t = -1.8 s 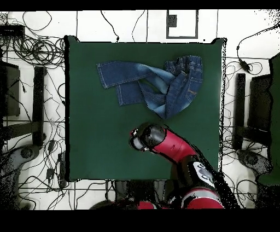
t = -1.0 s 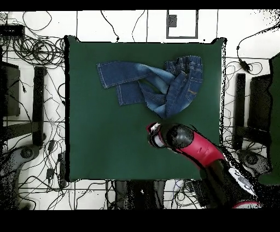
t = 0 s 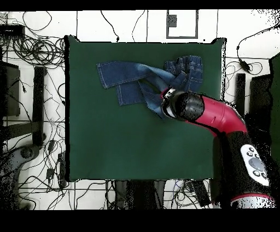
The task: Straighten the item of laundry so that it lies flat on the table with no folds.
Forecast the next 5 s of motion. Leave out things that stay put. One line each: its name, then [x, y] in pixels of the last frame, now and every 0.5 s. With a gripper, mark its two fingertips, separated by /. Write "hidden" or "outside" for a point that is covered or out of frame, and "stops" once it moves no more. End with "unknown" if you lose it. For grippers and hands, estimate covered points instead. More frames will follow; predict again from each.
gripper: [172, 97]/[172, 97] [186, 81]/[186, 81] [196, 58]/[198, 60] [194, 43]/[202, 51] [189, 50]/[196, 57] [179, 60]/[186, 65] [176, 65]/[183, 70] [178, 63]/[185, 67] [184, 61]/[192, 66] [187, 62]/[195, 67] [191, 63]/[199, 68]

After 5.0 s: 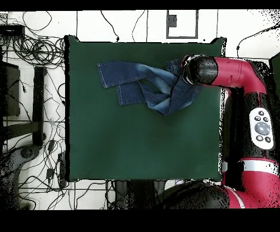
blue denim jeans: [159, 83] [159, 83] [159, 84] [158, 84] [158, 85] [158, 84] [159, 85] [161, 86] [165, 89] [165, 91] [164, 94]
gripper: [190, 62]/[197, 67] [192, 64]/[200, 69] [192, 68]/[200, 73] [185, 75]/[193, 80] [185, 78]/[187, 80] [186, 78]/[186, 78] [189, 77]/[189, 77] [195, 82]/[195, 82] [205, 97]/[205, 97] [205, 109]/[205, 109] [202, 116]/[202, 116]

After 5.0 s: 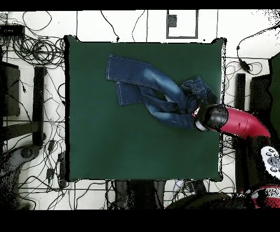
blue denim jeans: [164, 94] [162, 98] [159, 102] [157, 104] [157, 105] [156, 106] [154, 109] [153, 111] stops
gripper: [201, 118]/[201, 118] [194, 127]/[194, 127] [182, 138]/[182, 138] [176, 142]/[176, 142] [177, 142]/[177, 142] [174, 147]/[174, 147] [171, 155]/[171, 155] [166, 153]/[171, 161] [165, 149]/[171, 156] [171, 125]/[177, 132] [175, 104]/[180, 111]

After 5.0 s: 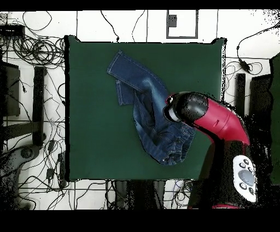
gripper: [175, 103]/[180, 111] [173, 106]/[178, 113] [173, 113]/[178, 120] [176, 118]/[182, 125] [183, 118]/[189, 124] [184, 118]/[190, 123] [184, 117]/[190, 123] [182, 123]/[188, 129] [184, 133]/[190, 139] [186, 133]/[192, 139] [186, 128]/[192, 135]

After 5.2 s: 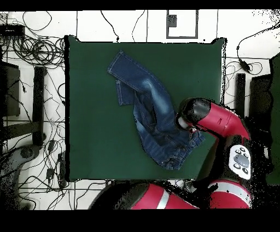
gripper: [185, 121]/[191, 128] [178, 104]/[183, 111] [167, 94]/[172, 102] [151, 86]/[155, 94] [140, 81]/[142, 89] [142, 82]/[143, 90] [142, 78]/[144, 86] [143, 77]/[144, 82] [143, 80]/[143, 80] [145, 79]/[145, 79] [146, 79]/[146, 79]

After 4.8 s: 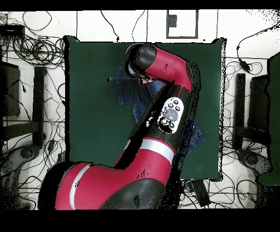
blue denim jeans: [157, 116] [157, 117] [158, 115] [161, 105] [161, 98] stops
gripper: [147, 78]/[147, 78] [144, 80]/[144, 80] [147, 73]/[147, 73] [158, 54]/[158, 54] [159, 42]/[160, 47] [154, 40]/[156, 50] [149, 43]/[150, 53] [140, 35]/[141, 45] [135, 35]/[137, 45] [134, 55]/[136, 65] [139, 66]/[141, 75]

